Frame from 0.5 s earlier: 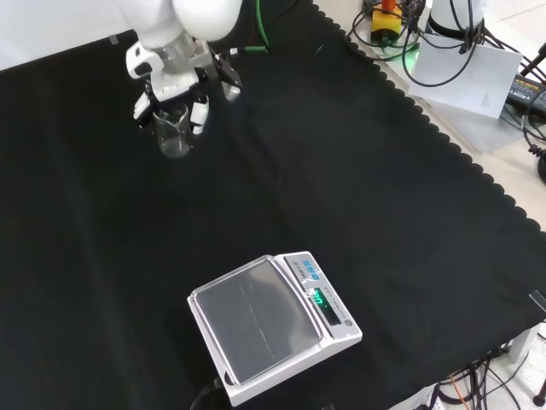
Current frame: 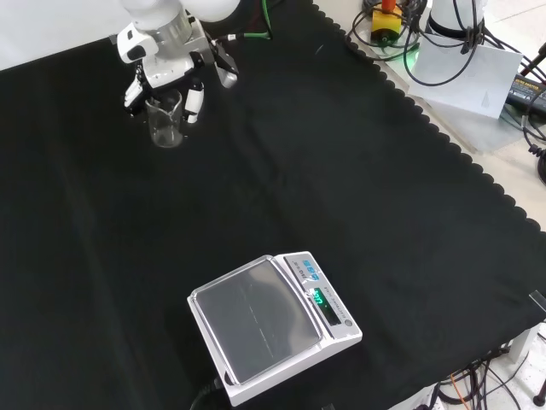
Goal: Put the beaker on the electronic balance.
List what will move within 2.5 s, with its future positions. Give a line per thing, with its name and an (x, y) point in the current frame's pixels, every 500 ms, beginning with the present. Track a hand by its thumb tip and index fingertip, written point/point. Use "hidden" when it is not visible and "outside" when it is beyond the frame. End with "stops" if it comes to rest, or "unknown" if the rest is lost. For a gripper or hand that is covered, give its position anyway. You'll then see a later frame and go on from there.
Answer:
clear glass beaker: (165, 119) (164, 155) (184, 219) (233, 276) (252, 287) (262, 288)
white and black robot hand: (185, 133)/(142, 122) (188, 169)/(139, 159) (212, 231)/(158, 229) (261, 279)/(207, 292) (284, 288)/(214, 311) (298, 287)/(209, 320)

